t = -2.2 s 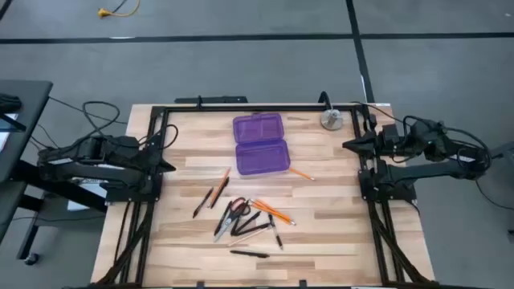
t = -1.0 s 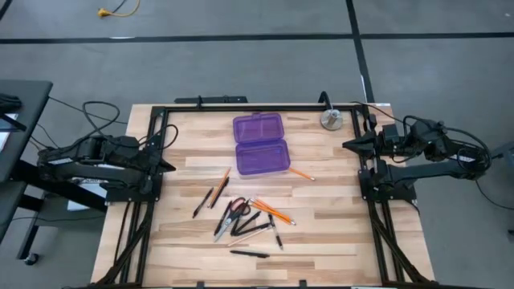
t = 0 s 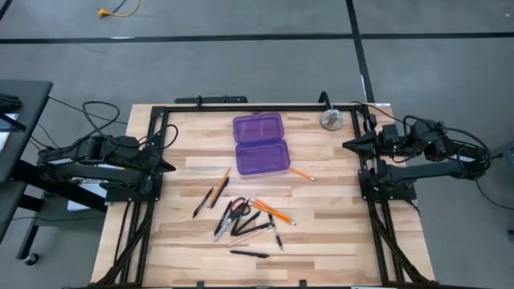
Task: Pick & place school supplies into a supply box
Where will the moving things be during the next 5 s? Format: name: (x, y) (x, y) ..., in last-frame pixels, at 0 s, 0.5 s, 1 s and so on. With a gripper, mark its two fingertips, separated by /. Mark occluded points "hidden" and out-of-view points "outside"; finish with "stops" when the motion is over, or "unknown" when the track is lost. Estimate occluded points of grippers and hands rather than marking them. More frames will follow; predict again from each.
robot's left gripper: (177, 170)/(177, 170) (177, 170)/(177, 170) (185, 160)/(185, 160) (193, 157)/(193, 157) (216, 168)/(216, 168) stops
robot's right gripper: (341, 146)/(341, 146) (341, 145)/(341, 145) (344, 141)/(344, 141) (328, 125)/(329, 125) (313, 157)/(314, 155) (310, 173)/(312, 167) (309, 185)/(312, 176) (311, 184)/(315, 176) (312, 182)/(315, 174) (313, 183)/(315, 176) (316, 177)/(317, 176)

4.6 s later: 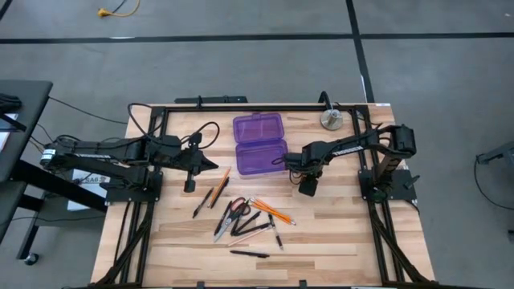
orange pencil: hidden hidden hidden hidden hidden hidden (304, 189) (305, 185) (276, 162) (265, 154) (265, 156)
robot's right gripper: (313, 182)/(315, 176) (317, 177)/(317, 177) (328, 190)/(328, 190) (327, 195)/(327, 195) (322, 198)/(322, 198) (319, 201)/(319, 197) (320, 198)/(320, 198) (319, 192)/(319, 192) (293, 162)/(293, 162) (285, 153)/(285, 153) (284, 155)/(284, 151)

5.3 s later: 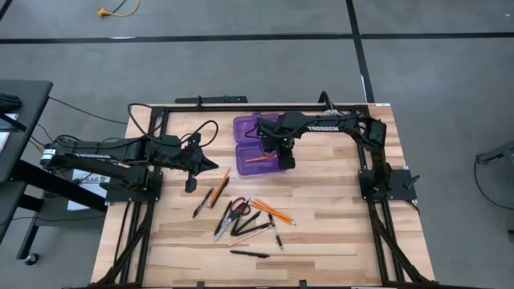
robot's left gripper: (219, 166)/(219, 166) (219, 166)/(219, 166) (219, 166)/(219, 166) (219, 166)/(219, 166) (219, 166)/(219, 166) (219, 166)/(219, 166) (219, 166)/(219, 166) (219, 166)/(219, 166) (218, 173)/(218, 173) (217, 179)/(217, 179) (218, 179)/(218, 179)
robot's right gripper: (282, 156)/(282, 151) (281, 157)/(280, 152) (280, 157)/(279, 152) (280, 157)/(279, 152) (281, 159)/(281, 155) (277, 157)/(277, 156) (277, 158)/(277, 155) (280, 150)/(280, 144) (280, 176)/(281, 171) (265, 199)/(263, 193) (259, 193)/(255, 189)

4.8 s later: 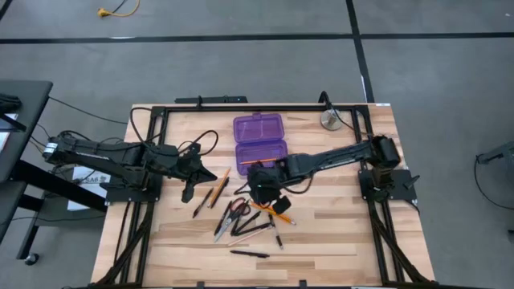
black pen: (237, 221) (237, 221) (237, 221) (237, 221) (237, 219) (237, 217) (239, 217) (247, 189) (252, 157) (256, 154) (259, 161)
robot's right gripper: (260, 195)/(256, 190) (253, 198)/(248, 194) (247, 212)/(242, 208) (246, 215)/(241, 211) (246, 213)/(241, 210) (245, 209)/(243, 207) (248, 208)/(248, 208) (257, 183)/(256, 182) (260, 152)/(260, 151) (264, 148)/(264, 146) (270, 150)/(270, 146)

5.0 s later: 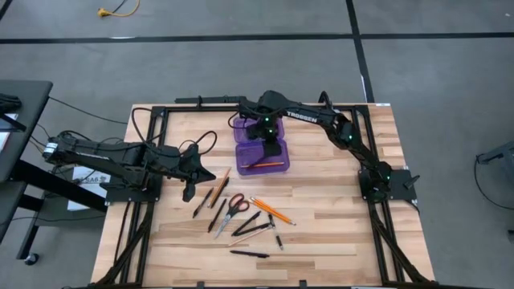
red and black scissors: (233, 212) (233, 212) (233, 212) (233, 212) (233, 212) (233, 212) (233, 212) (233, 212) (225, 220) (222, 223) (222, 223)
robot's left gripper: (216, 178)/(216, 178) (216, 178)/(216, 178) (213, 184)/(213, 184) (210, 189)/(210, 189) (209, 190)/(209, 190) stops
robot's right gripper: (270, 150)/(270, 146) (283, 152)/(283, 147) (288, 191)/(289, 187) (276, 214)/(278, 209) (277, 223)/(280, 216) (279, 225)/(282, 216) (278, 221)/(281, 213) (278, 221)/(280, 214) (280, 218)/(280, 217) (279, 218)/(279, 217) (283, 213)/(284, 212)

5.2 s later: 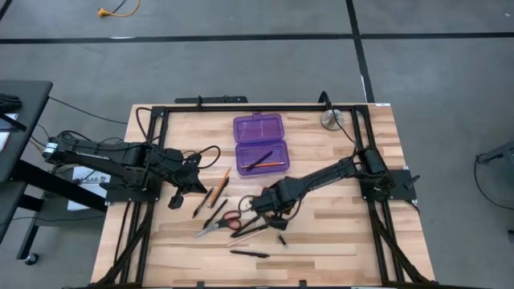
orange pencil: hidden (262, 169) (261, 150) (262, 152) (264, 154) stops
orange pencil: hidden (284, 192) (283, 191) (283, 191) (283, 191) (283, 191) (283, 191) (283, 191) (283, 191) (285, 190) (284, 202)
robot's right gripper: (284, 204)/(284, 204) (278, 169)/(278, 168) (275, 156)/(275, 156) (273, 160)/(274, 157) (285, 176)/(286, 172) (290, 196)/(291, 191) (301, 201)/(303, 196) (299, 202)/(301, 197) (302, 203)/(304, 198) (304, 201)/(305, 201) (308, 205)/(308, 205)

